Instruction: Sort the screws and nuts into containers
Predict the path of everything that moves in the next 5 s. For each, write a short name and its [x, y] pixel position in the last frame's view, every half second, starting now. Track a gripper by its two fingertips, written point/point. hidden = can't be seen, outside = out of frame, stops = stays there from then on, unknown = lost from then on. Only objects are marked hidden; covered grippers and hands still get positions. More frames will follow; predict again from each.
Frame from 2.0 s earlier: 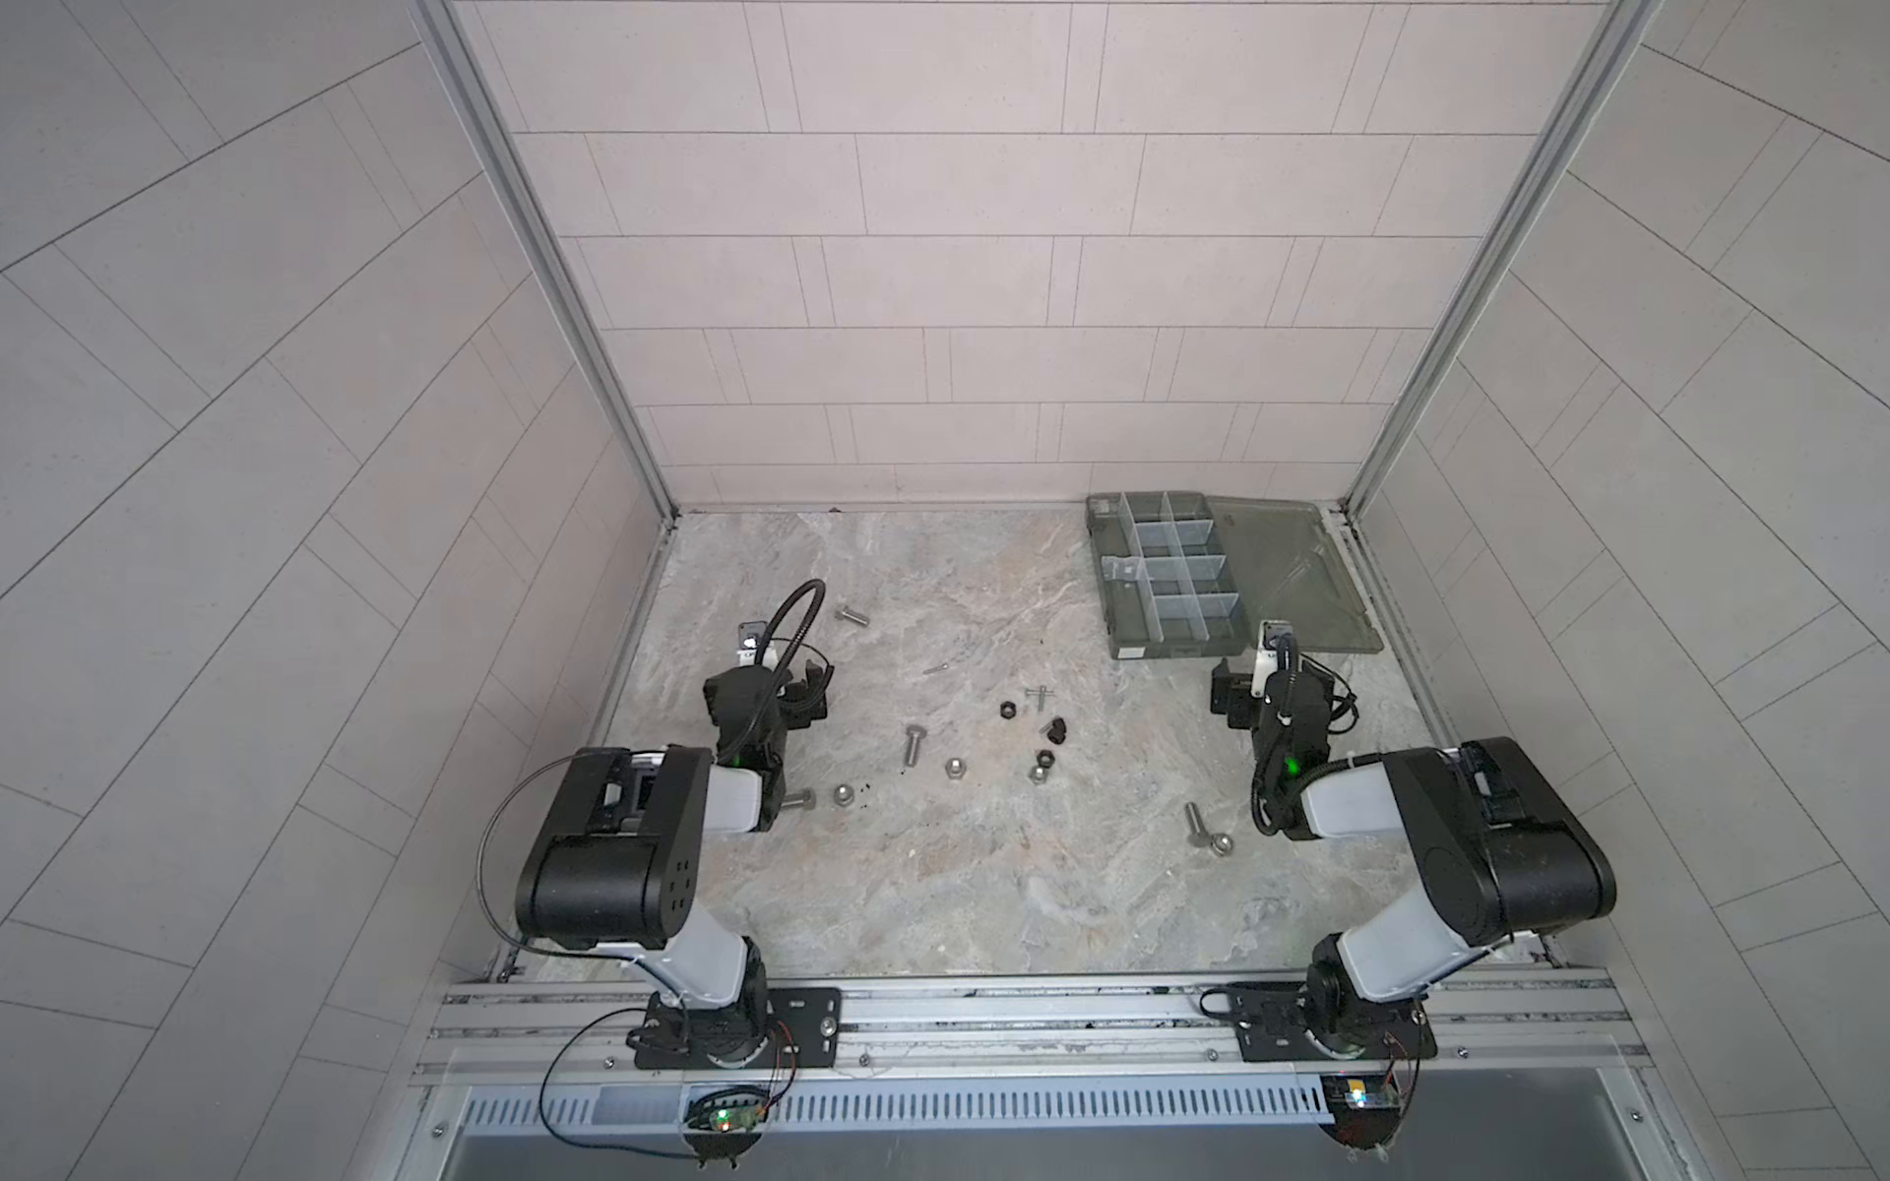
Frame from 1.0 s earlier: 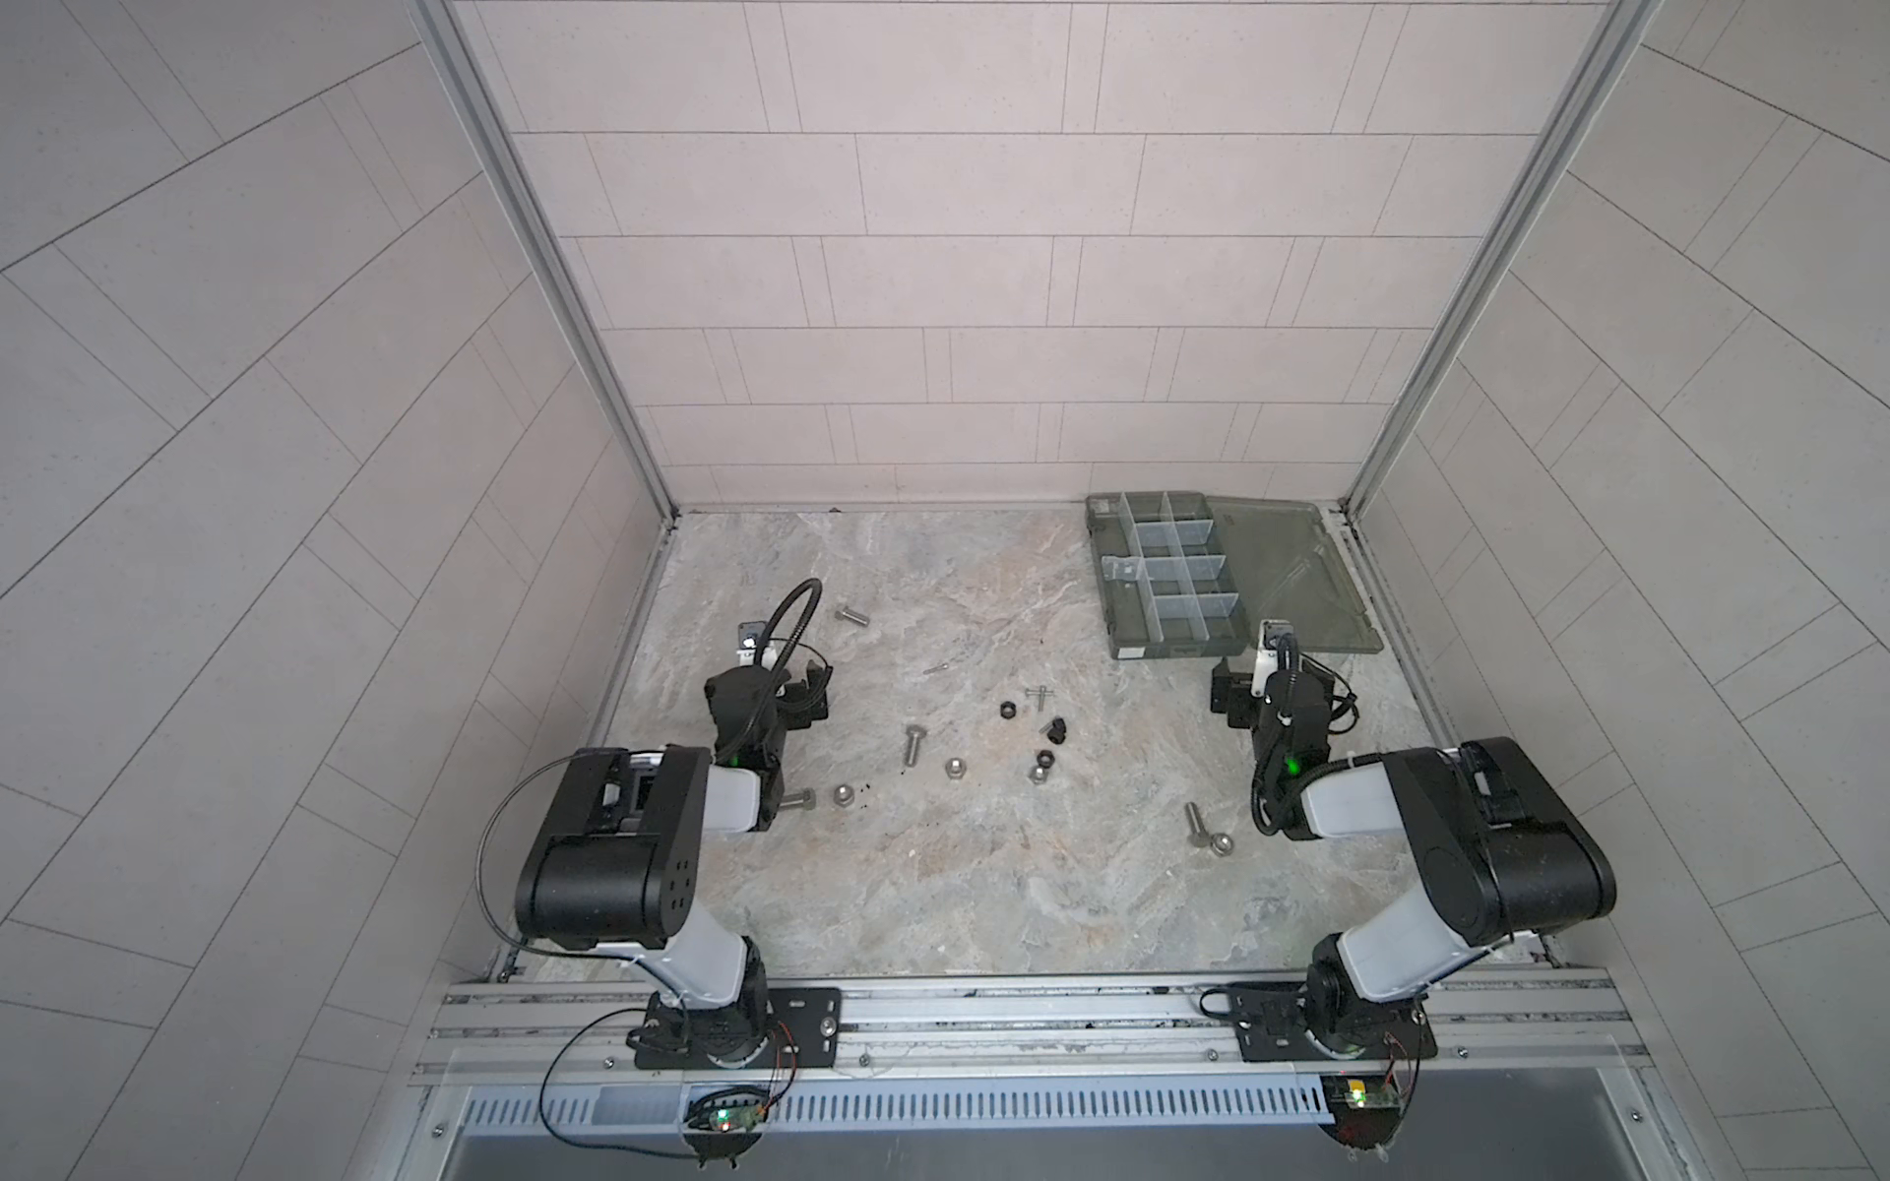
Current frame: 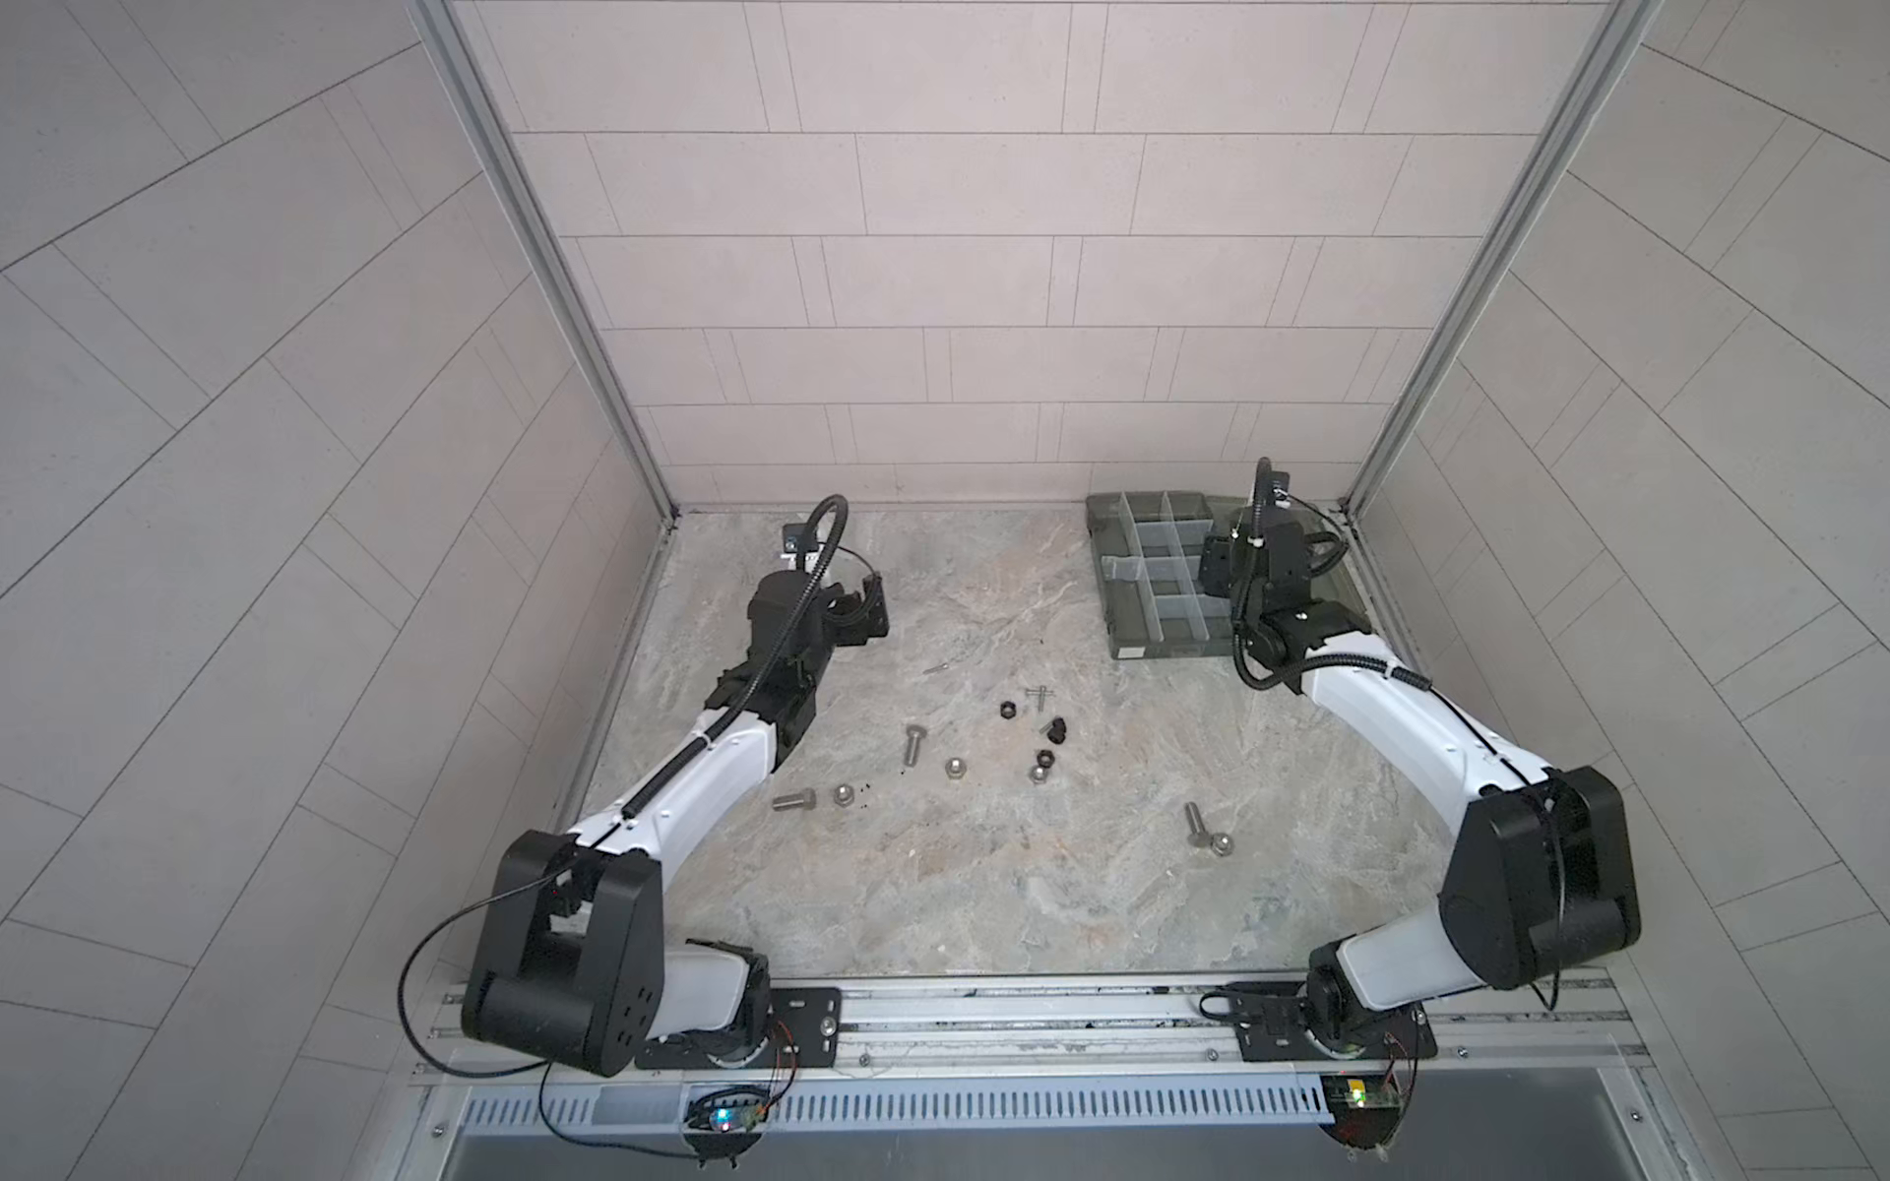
grey compartment box with open lid: [1225, 576] [1225, 576] [1225, 576] [1214, 574] [1184, 570] [1122, 579] [1107, 582] stops
left gripper: [842, 611]/[880, 611] [927, 644]/[960, 650] [951, 685]/[983, 691] [961, 701]/[991, 708] [957, 712]/[986, 720] [933, 732]/[963, 741] [916, 747]/[945, 756] [934, 749]/[964, 756] [1009, 778]/[1038, 788] [1028, 797]/[1057, 809] [1022, 800]/[1051, 812]
right gripper: [1202, 576]/[1234, 576] [1128, 599]/[1158, 599] [1099, 608]/[1128, 608] [1087, 616]/[1104, 616] [1057, 614]/[1075, 614] [983, 629]/[1001, 626] [963, 635]/[986, 632] [1044, 639]/[1073, 636] [1138, 740]/[1169, 740] [1175, 800]/[1208, 800] [1178, 818]/[1208, 818]

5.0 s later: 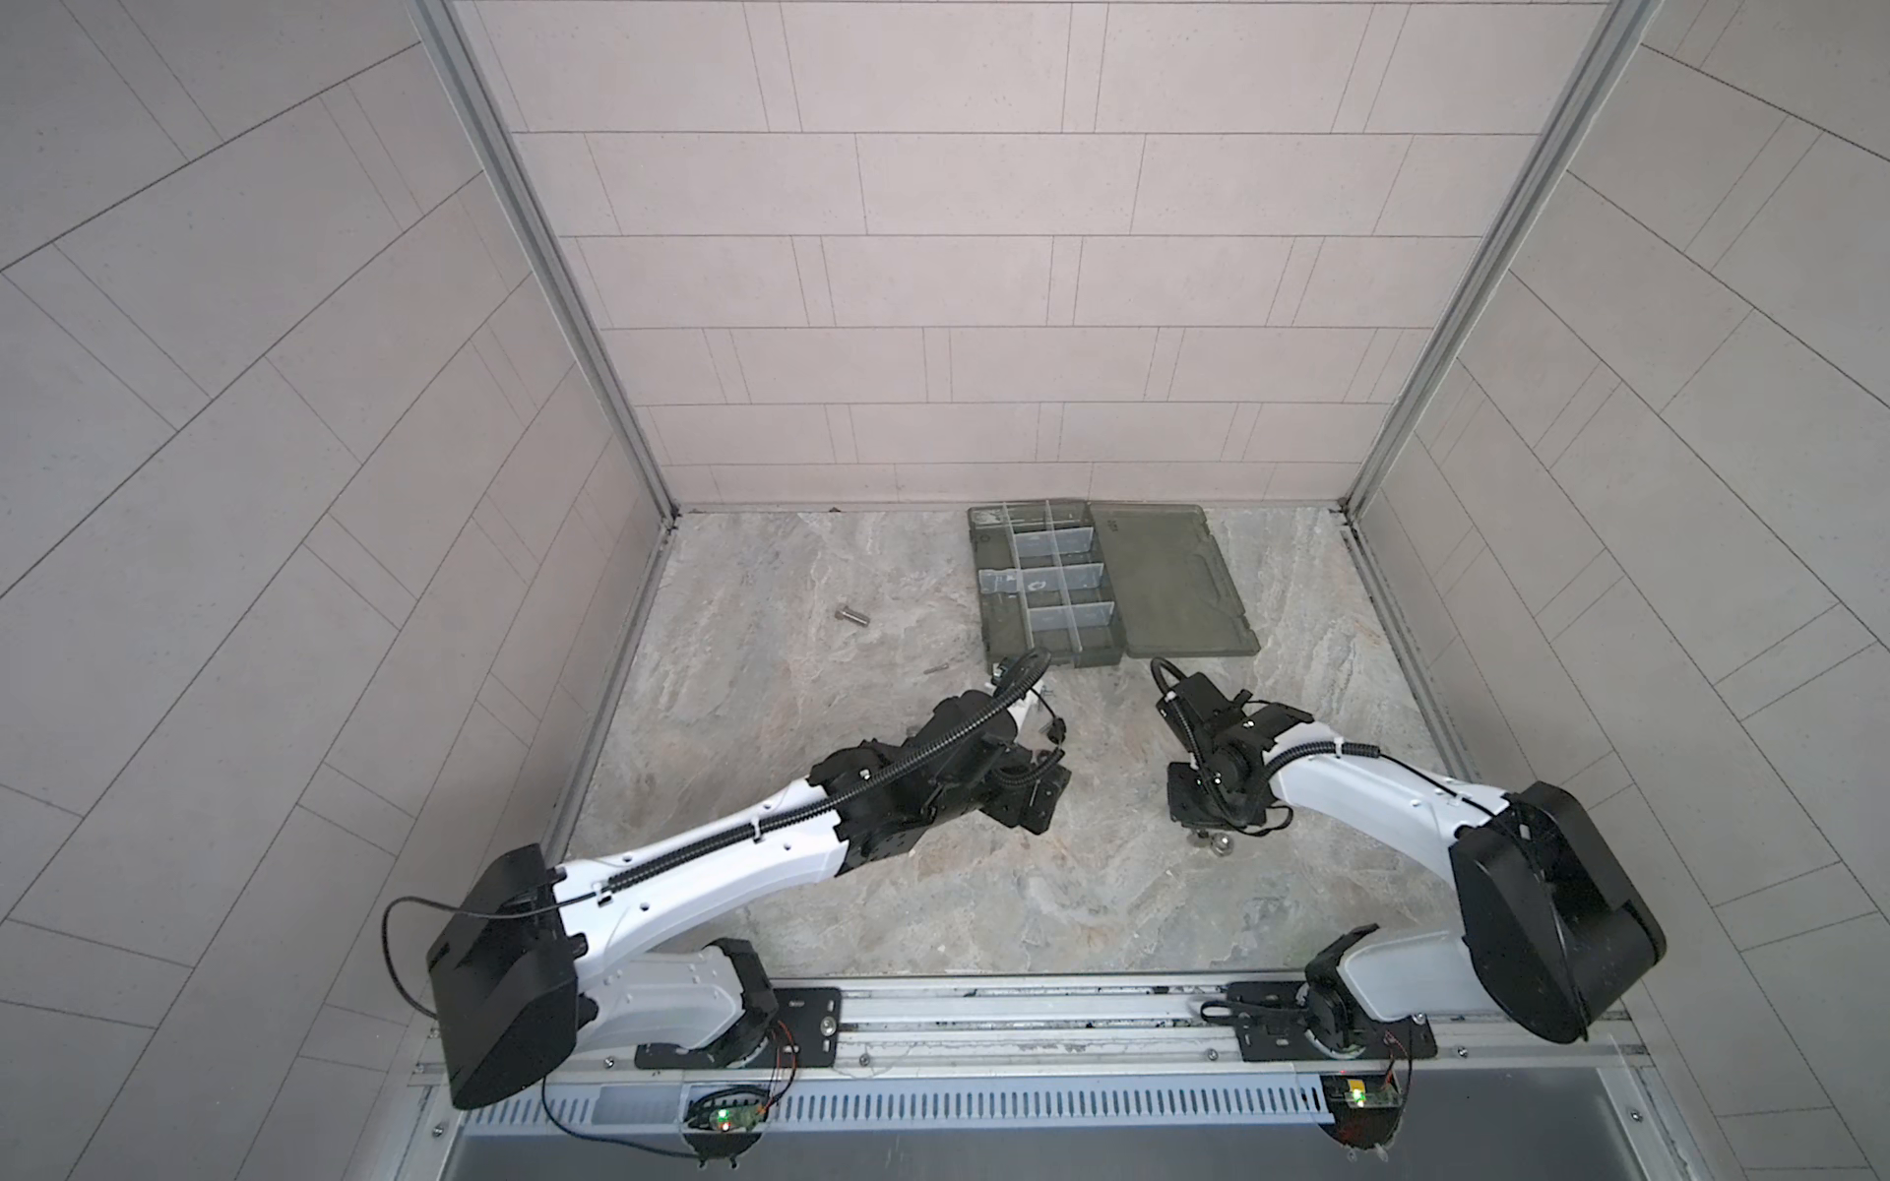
left gripper: [1022, 800]/[1051, 812] [1010, 800]/[1039, 812] [995, 803]/[1025, 815] [976, 795]/[1006, 806] [950, 763]/[979, 772] [957, 771]/[987, 780] [965, 779]/[995, 788] [970, 788]/[999, 797] [960, 801]/[989, 810] [950, 814]/[980, 822] [944, 821]/[973, 829]
right gripper: [1178, 818]/[1208, 818] [1184, 821]/[1199, 818] [1168, 786]/[1183, 783] [1118, 687]/[1133, 684] [1084, 624]/[1100, 621] [1116, 671]/[1135, 669] [1147, 718]/[1171, 717] [1164, 754]/[1190, 754] [1120, 744]/[1147, 744] [1077, 734]/[1104, 734] [1044, 723]/[1070, 723]

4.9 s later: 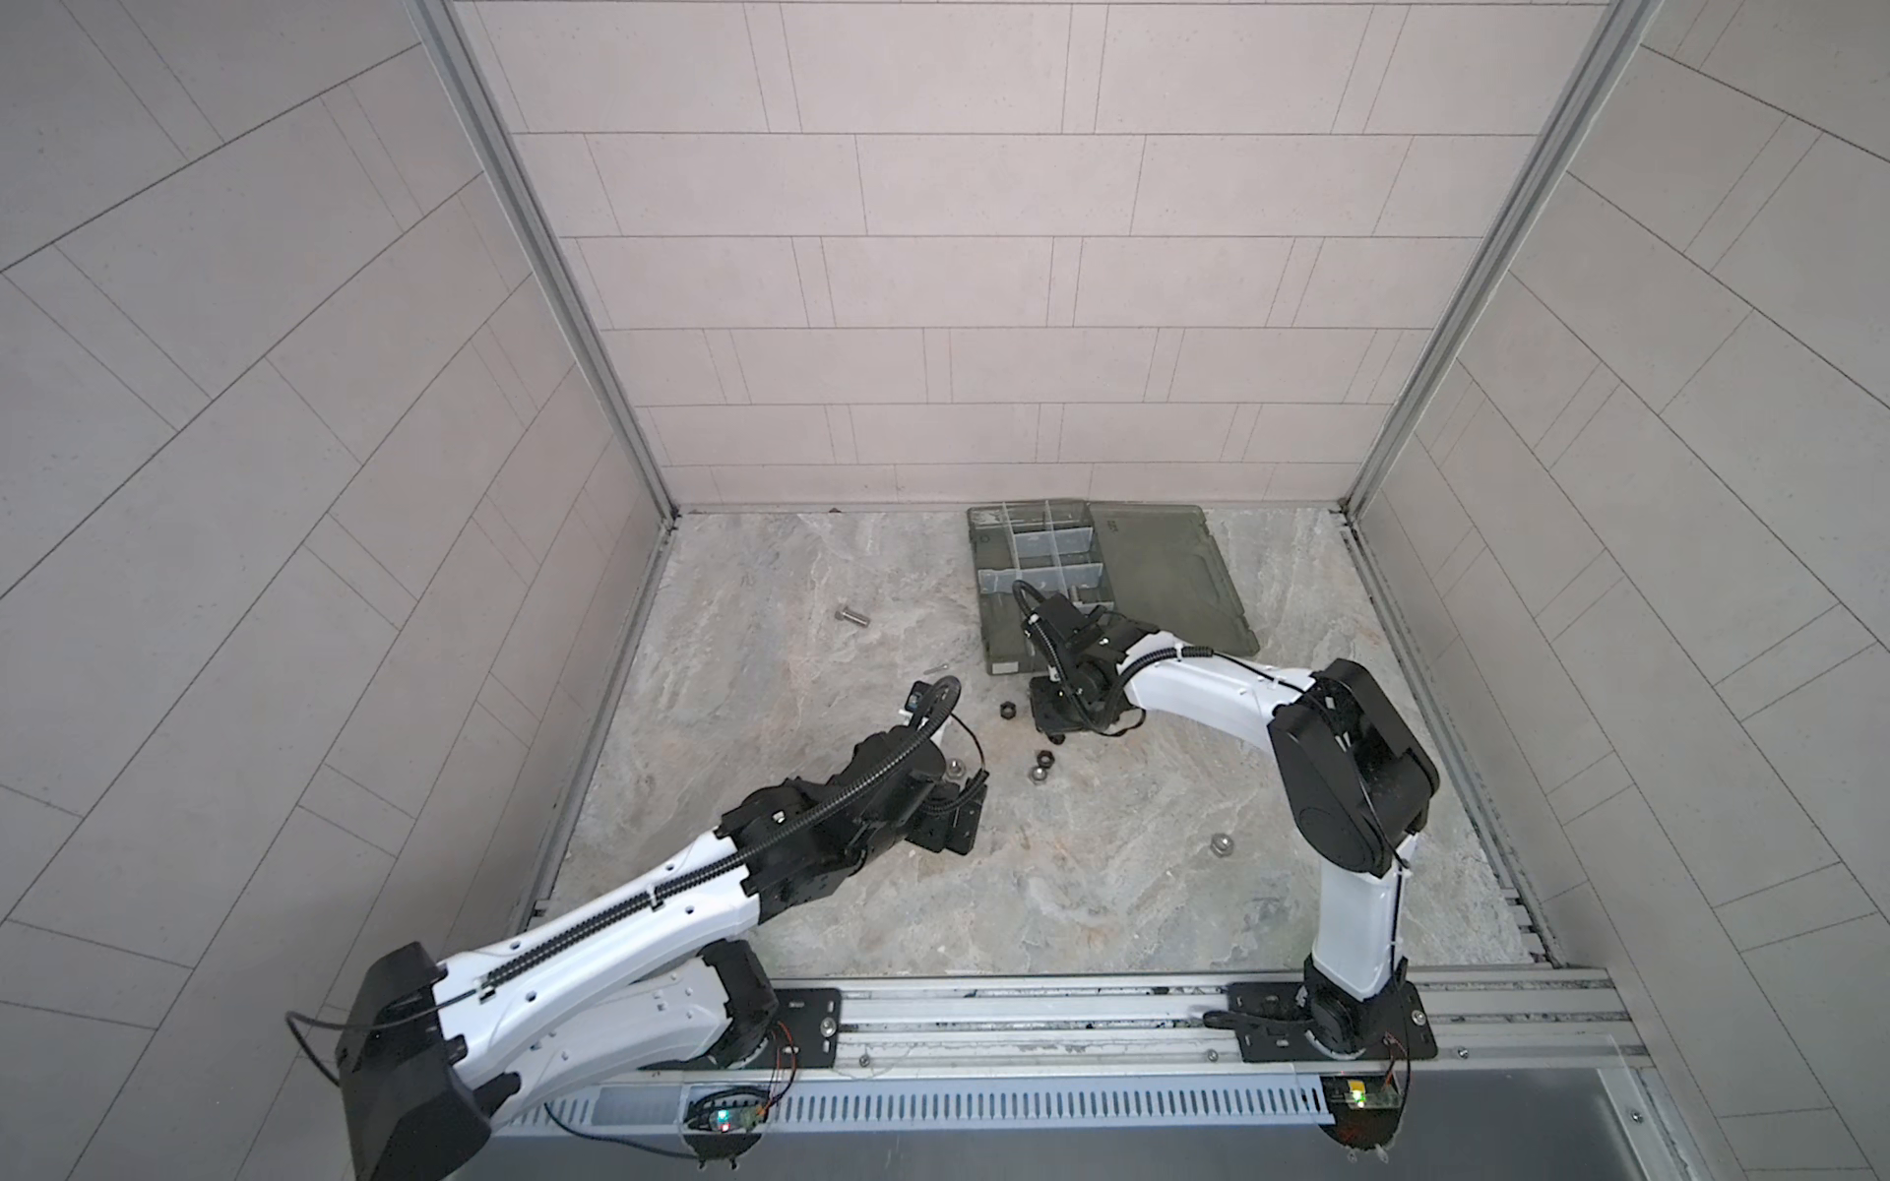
black nut: [1057, 726] hidden hidden hidden hidden hidden hidden hidden [1084, 632] stops
left gripper: [942, 824]/[972, 833] [950, 808]/[980, 816] [958, 792]/[988, 800] [967, 774]/[997, 783] [965, 744]/[994, 753] [960, 740]/[990, 749] [944, 761]/[973, 768] [904, 764]/[936, 768] [890, 757]/[923, 760] [898, 756]/[930, 759] [910, 747]/[924, 750]
right gripper: [1043, 726]/[1069, 726] [1052, 709]/[1075, 709] [1061, 692]/[1081, 692] [1071, 668]/[1089, 668] [1085, 629]/[1103, 629] [1082, 631]/[1105, 631] [1063, 675]/[1087, 675] [1060, 704]/[1081, 709] [1081, 717]/[1100, 733] [1105, 720]/[1122, 744] [1125, 715]/[1143, 738]

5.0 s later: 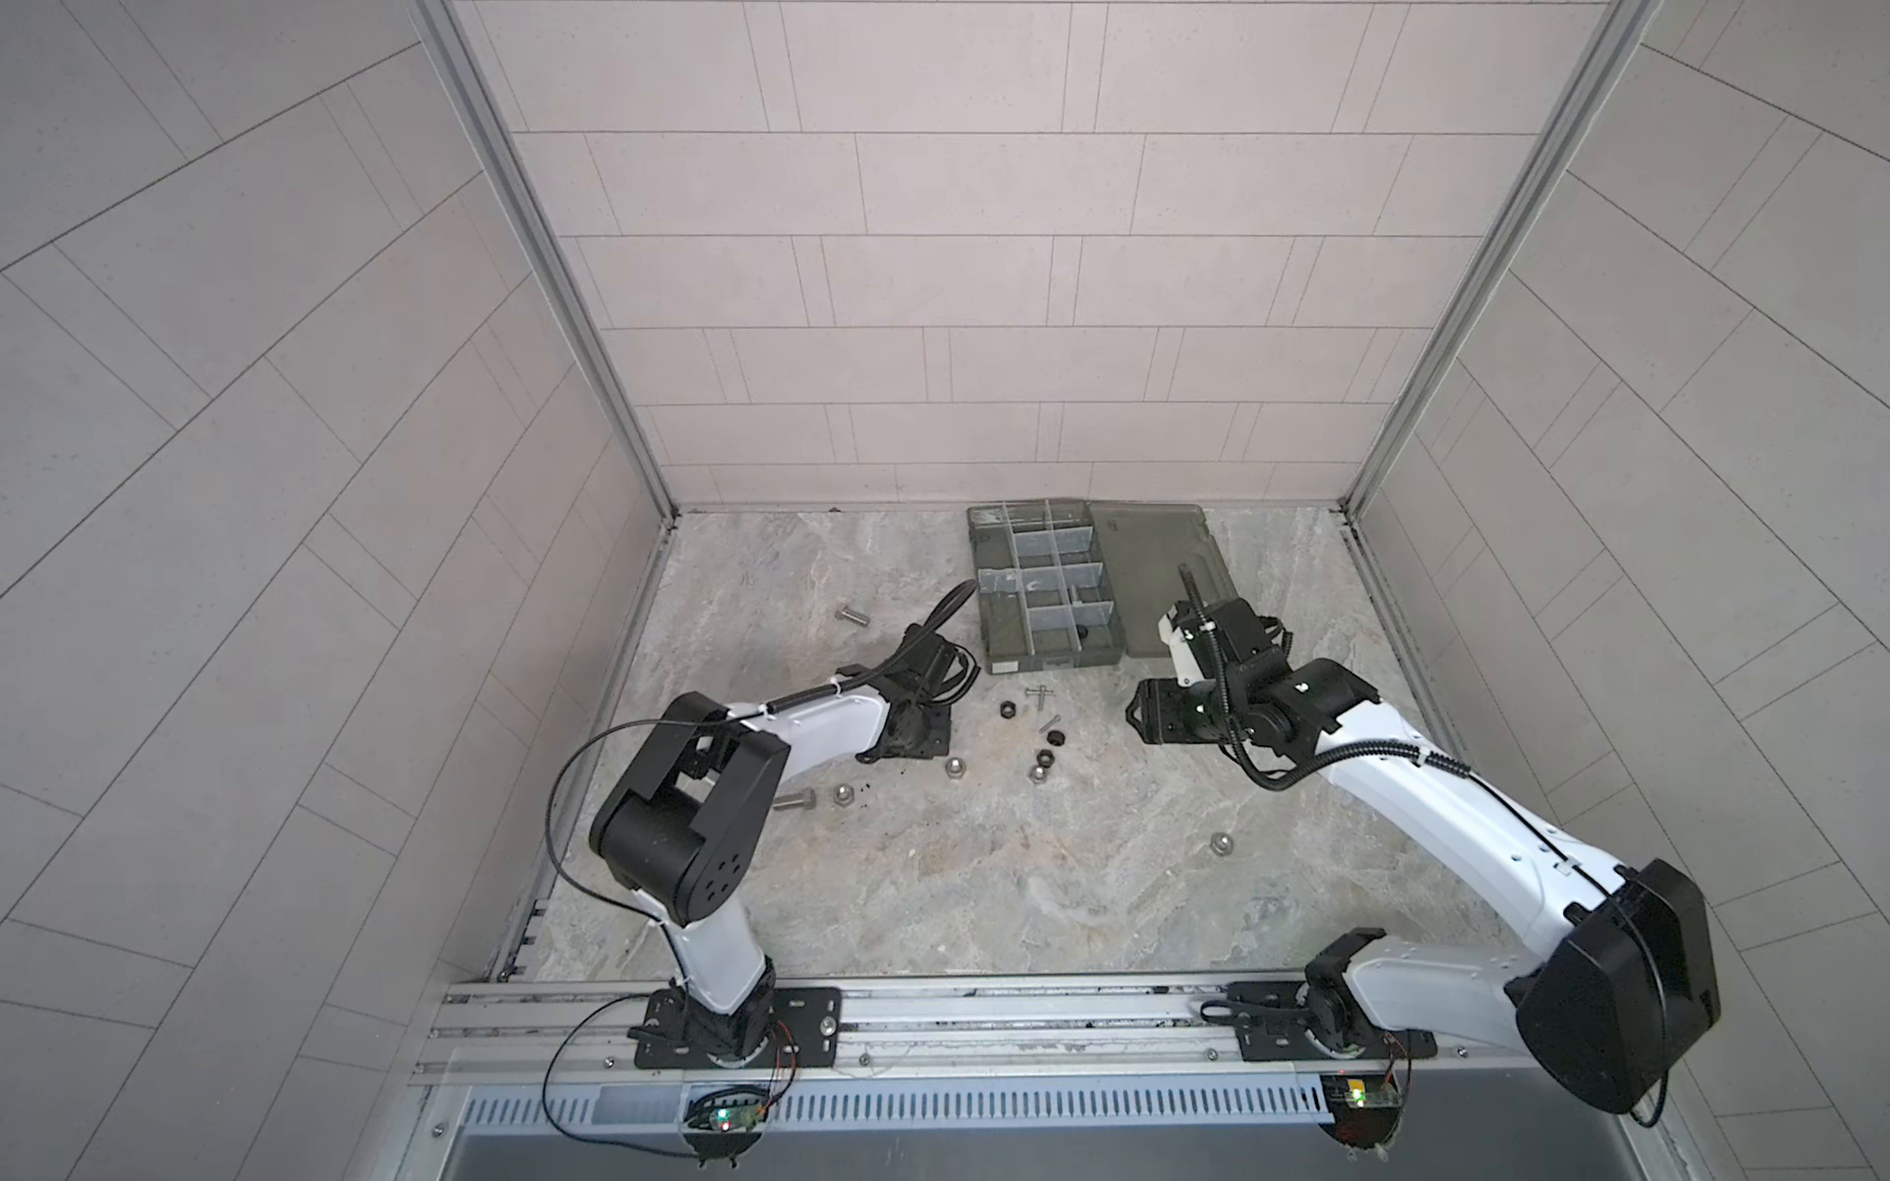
left gripper: [910, 747]/[924, 750] [921, 726]/[936, 729] [972, 623]/[986, 626] [1025, 596]/[1039, 599] [1063, 588]/[1078, 590] [1061, 585]/[1085, 588] [1046, 604]/[1072, 606] [960, 646]/[986, 654] [906, 667]/[938, 687] [892, 658]/[925, 679] [895, 655]/[927, 675]
right gripper: [1125, 715]/[1143, 738] [1131, 712]/[1149, 735] [1146, 703]/[1163, 726] [1161, 706]/[1178, 729] [1170, 706]/[1187, 729] [1174, 708]/[1192, 732] [1168, 711]/[1186, 732] [1148, 716]/[1165, 739] [1137, 717]/[1158, 741] stops

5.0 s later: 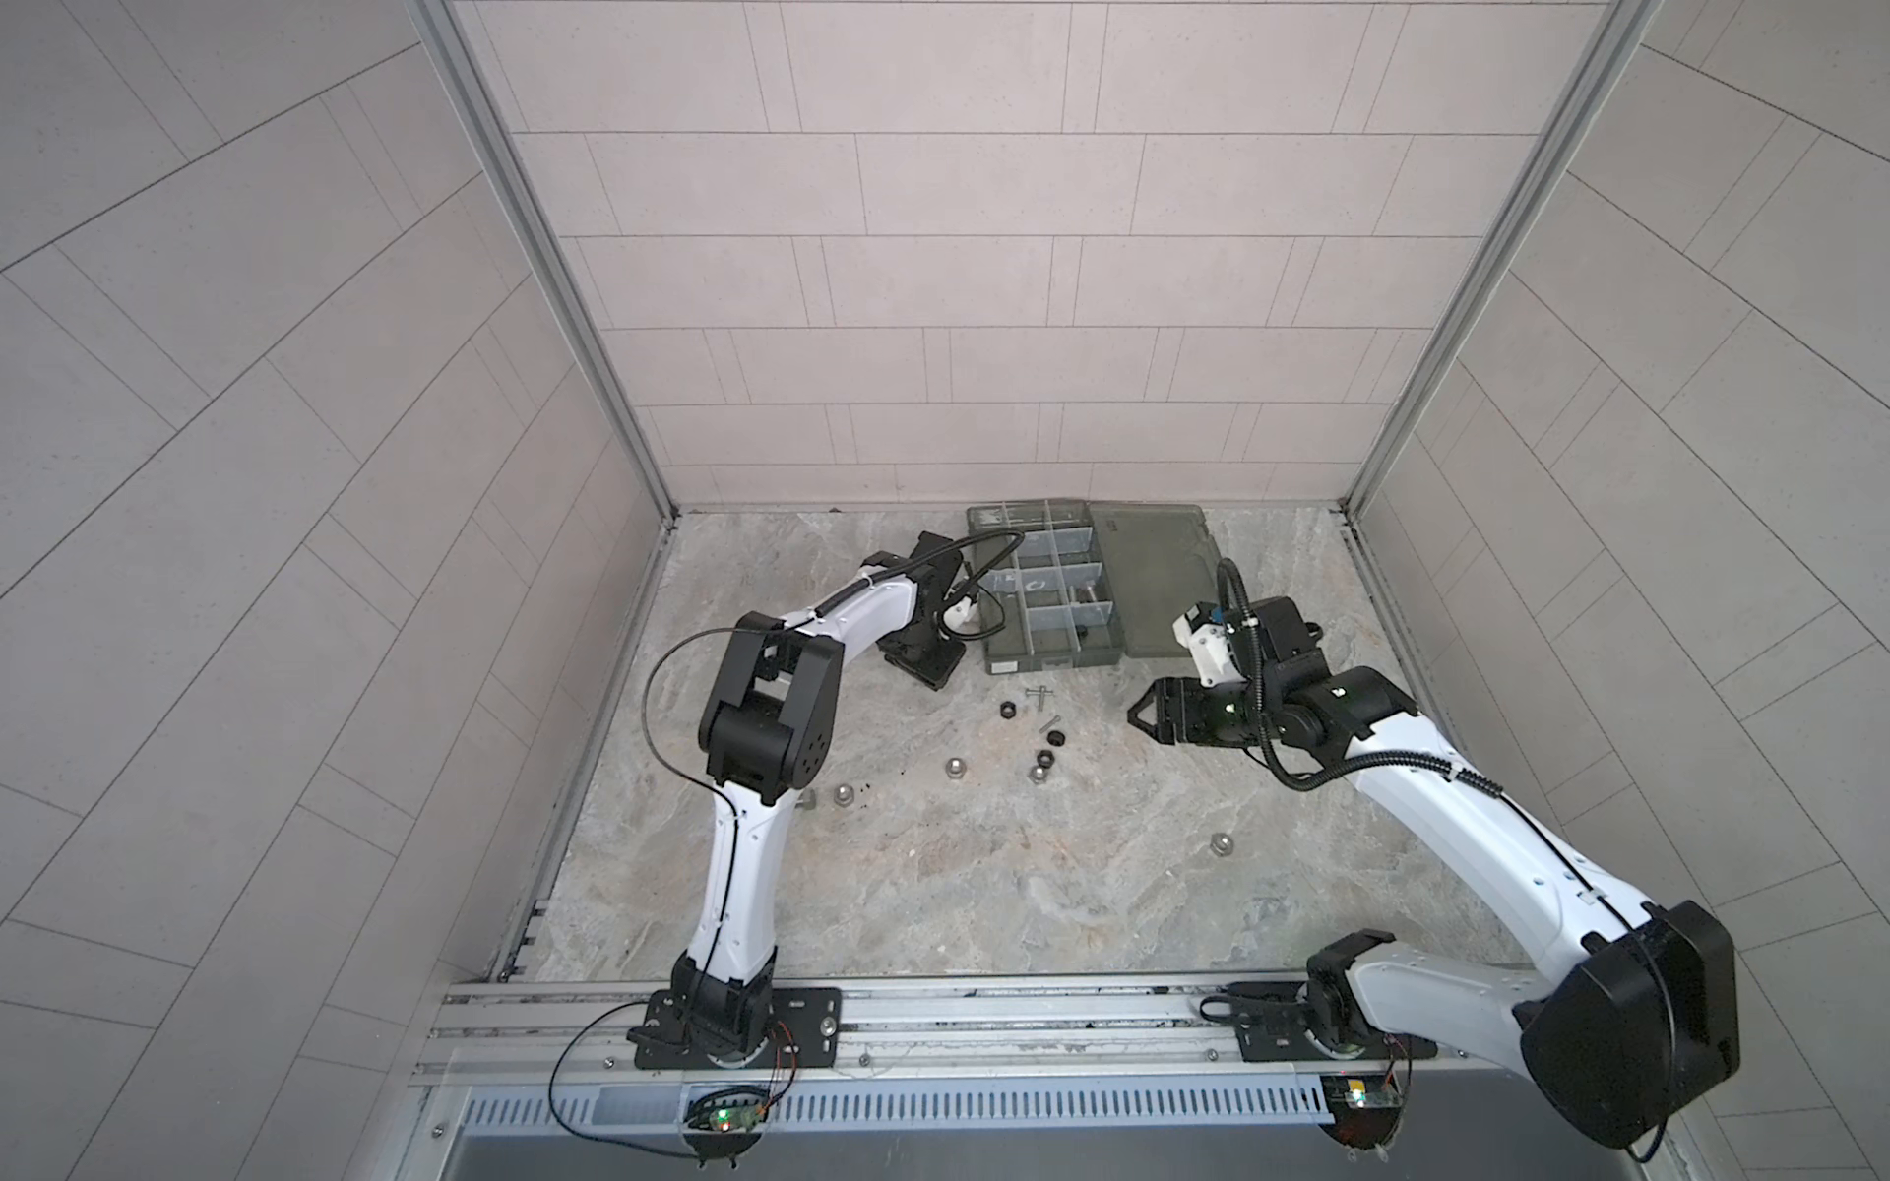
left gripper: [895, 655]/[927, 676] [901, 651]/[921, 666] [904, 650]/[918, 661] [906, 642]/[920, 654] [943, 620]/[958, 630] [983, 602]/[998, 611] [981, 612]/[999, 621] [972, 622]/[1001, 634] [944, 663]/[974, 673] [914, 703]/[943, 713] [895, 727]/[924, 739]
right gripper: [1128, 715]/[1149, 738] [1115, 715]/[1140, 738] [1110, 715]/[1137, 738] [1112, 716]/[1139, 740] [1116, 719]/[1143, 742] [1121, 720]/[1148, 745] [1125, 720]/[1150, 746] [1125, 720]/[1146, 744] [1086, 712]/[1106, 725] [1047, 704]/[1069, 709] [1026, 699]/[1050, 702]

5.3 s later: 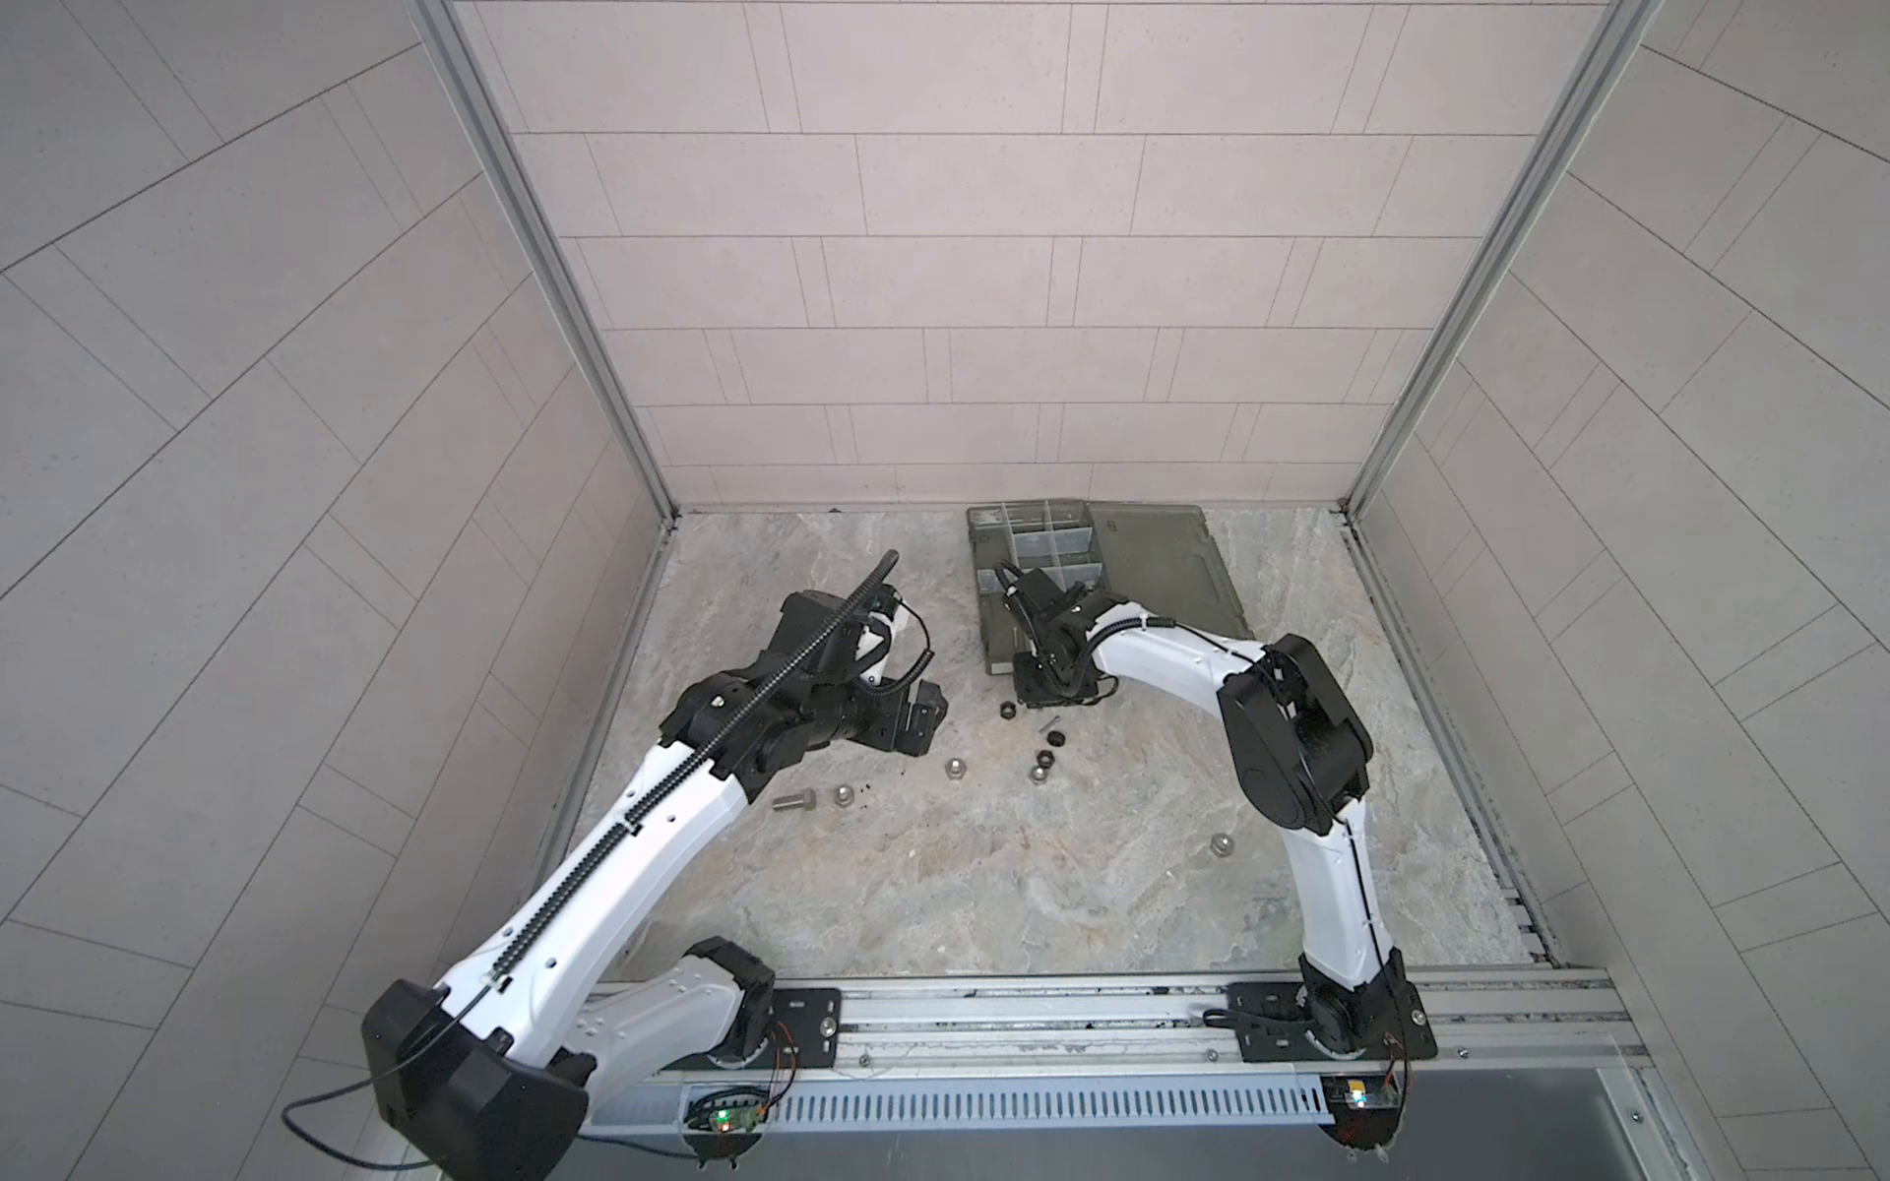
right gripper: [1022, 697]/[1048, 700] [1028, 691]/[1048, 694] [1034, 691]/[1045, 694] [1041, 698]/[1052, 701] [1027, 663]/[1039, 666] [1007, 617]/[1019, 620] [1023, 640]/[1037, 645] [1039, 662]/[1055, 670] [1047, 679]/[1065, 687] [1043, 686]/[1061, 693] [1039, 693]/[1057, 699]

